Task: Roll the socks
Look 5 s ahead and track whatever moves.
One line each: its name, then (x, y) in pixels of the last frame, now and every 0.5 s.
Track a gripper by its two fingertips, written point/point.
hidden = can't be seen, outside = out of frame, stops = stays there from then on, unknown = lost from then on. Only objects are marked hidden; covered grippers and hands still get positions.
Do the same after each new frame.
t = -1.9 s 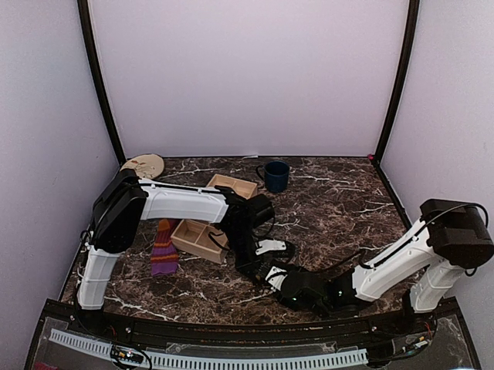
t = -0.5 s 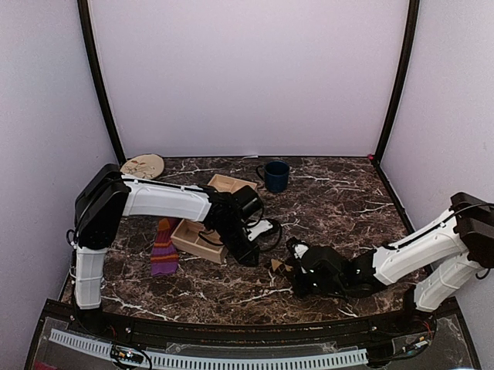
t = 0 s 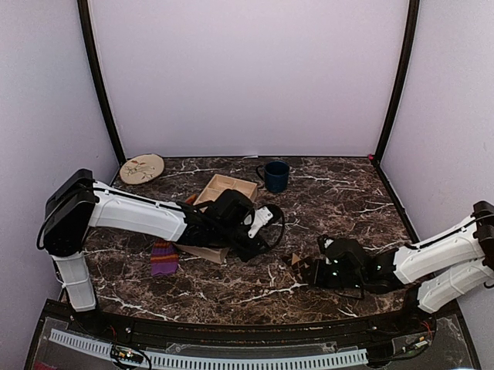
brown argyle sock: (301, 267) (304, 271) (305, 274) (295, 278) (286, 280) (289, 284) (293, 288) (297, 292) (300, 296) (302, 297) (305, 297)
robot's left gripper: (264, 243)/(269, 249) (284, 253)/(287, 262) (293, 261)/(293, 273) (283, 273)/(281, 285) (275, 268)/(273, 279) (281, 270)/(278, 282) (285, 278)/(281, 289) (287, 282)/(282, 294) (288, 291)/(287, 294) (290, 294)/(289, 296) (294, 294)/(293, 297)
robot's right gripper: (303, 273)/(304, 274) (315, 277)/(316, 278) (311, 280)/(311, 281) (296, 284)/(296, 285) (285, 284)/(285, 285) (292, 291)/(293, 292) (294, 294)/(295, 295) (294, 296)/(295, 297) (297, 298)/(297, 299) (297, 296)/(301, 301) (307, 287)/(315, 294)

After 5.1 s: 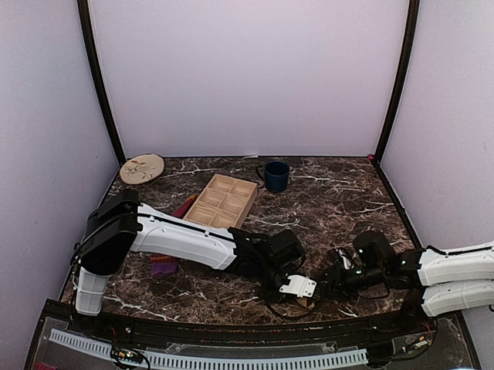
brown argyle sock: (306, 298) (304, 298) (297, 293) (293, 291) (292, 289) (289, 274) (285, 257) (249, 208) (229, 205) (226, 217) (227, 222)
robot's left gripper: (293, 295)/(292, 297) (290, 293)/(289, 296) (283, 289)/(283, 291) (283, 289)/(282, 291) (281, 289)/(281, 291) (277, 281)/(277, 283) (274, 253)/(274, 255) (235, 201)/(236, 203) (213, 199)/(214, 202) (214, 203)/(215, 205) (213, 216)/(214, 218)
robot's right gripper: (310, 288)/(319, 293) (320, 278)/(331, 280) (316, 287)/(329, 282) (304, 299)/(317, 288) (296, 295)/(310, 282) (314, 269)/(331, 261) (317, 265)/(334, 259) (312, 262)/(330, 255) (304, 256)/(321, 249) (304, 253)/(320, 246) (304, 250)/(321, 244)

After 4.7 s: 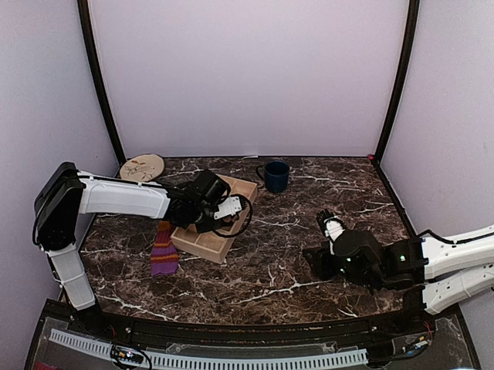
brown argyle sock: (226, 221) (229, 222) (231, 224) (232, 226) stops
wooden compartment tray: (215, 217) (217, 218) (218, 220) (219, 221) (220, 224) stops
robot's left gripper: (214, 211)/(214, 214) (217, 220)/(217, 222) (221, 222)/(221, 225) (221, 228)/(221, 230) (226, 232)/(226, 234) (229, 234)/(230, 238) (228, 226)/(233, 235) (226, 204)/(234, 217) (179, 195)/(193, 204) (155, 204)/(172, 210) (166, 207)/(182, 211)
robot's right gripper: (304, 251)/(320, 245) (305, 248)/(322, 242) (307, 244)/(324, 238) (305, 244)/(321, 237) (304, 243)/(321, 237) (302, 244)/(318, 237) (300, 242)/(316, 235) (295, 238)/(311, 231) (276, 231)/(292, 224) (266, 227)/(282, 220) (261, 226)/(278, 219)

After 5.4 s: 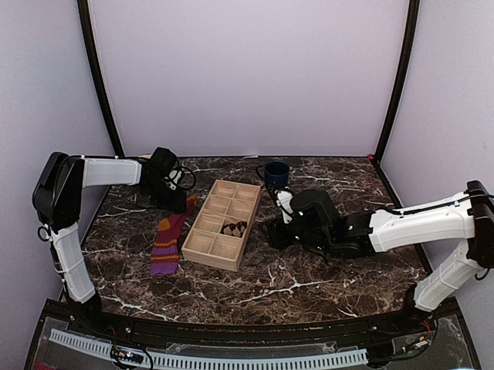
brown argyle sock: (234, 229) (234, 229) (234, 229) (233, 229) (221, 225) (206, 220) (203, 219) (204, 218) (204, 218) hidden hidden
magenta, purple and orange striped sock: (168, 238) (168, 238) (171, 231) (164, 159) (176, 176) (169, 177) (212, 206) (258, 253) (266, 261) (266, 264) (264, 266)
wooden compartment tray: (222, 224) (222, 224) (222, 224) (221, 224) (213, 218) (206, 210) stops
robot's left gripper: (171, 207)/(186, 210) (176, 213)/(184, 213) (178, 203)/(179, 203) (162, 146)/(163, 146) (168, 140)/(169, 140) (171, 148)/(172, 148) (228, 192)/(228, 193) (272, 229)/(272, 229) (286, 238)/(288, 238) (273, 241)/(290, 244) (251, 236)/(264, 245)
robot's right gripper: (259, 226)/(275, 219) (259, 223)/(275, 216) (255, 224)/(271, 218) (246, 242)/(262, 236) (226, 244)/(241, 238) (209, 231)/(224, 225) (270, 226)/(287, 223) (301, 223)/(322, 223) (311, 221)/(333, 222) (307, 225)/(328, 226) (299, 228)/(321, 227)

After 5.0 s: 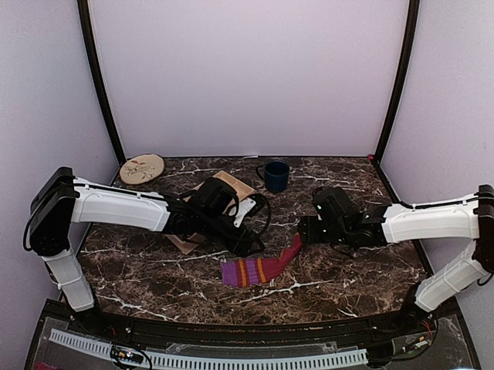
magenta, purple and orange striped sock: (264, 266) (264, 266) (261, 263) (255, 259) (249, 255) (245, 256) (245, 256) (252, 255) stops
robot's left gripper: (251, 239)/(264, 249) (245, 263)/(252, 271) (234, 261)/(241, 266) (225, 260)/(232, 265) (221, 262)/(228, 266) (219, 263)/(227, 267) (216, 264)/(225, 268) (212, 265)/(221, 268) stops
robot's right gripper: (299, 227)/(320, 227) (297, 231)/(318, 230) (300, 229)/(322, 227) (296, 238)/(317, 234) (292, 233)/(312, 229) (284, 233)/(304, 228) (285, 234)/(305, 231) (296, 241)/(317, 239) (300, 243)/(321, 242) (300, 232)/(323, 230) (303, 236)/(325, 234)

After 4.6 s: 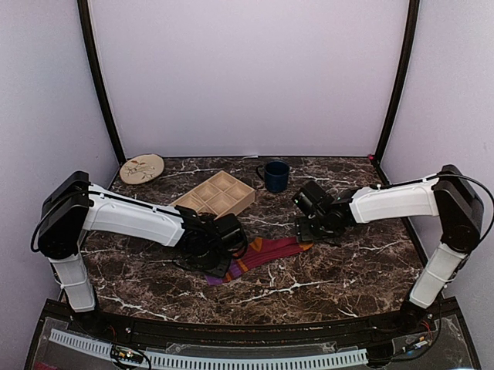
magenta, purple and orange striped sock: (256, 254) (256, 254) (256, 254) (256, 255) (256, 255) (257, 254) (256, 253) (248, 256) (240, 260) (237, 265) (234, 267)
robot's left gripper: (212, 266)/(221, 270) (212, 266)/(221, 269) (212, 267)/(221, 270) (213, 268)/(222, 271) (214, 268)/(223, 271) (215, 268)/(223, 271) (220, 268)/(227, 270) (223, 263)/(230, 265) (211, 257)/(218, 258) (196, 261)/(203, 262) (189, 263)/(196, 263)
robot's right gripper: (300, 232)/(323, 230) (305, 240)/(326, 238) (305, 241)/(325, 244) (302, 239)/(320, 245) (300, 239)/(315, 244) (306, 239)/(306, 239) (297, 226)/(297, 226) (278, 227)/(278, 227) (259, 233)/(259, 233) (228, 245)/(228, 245) (212, 261)/(213, 261)

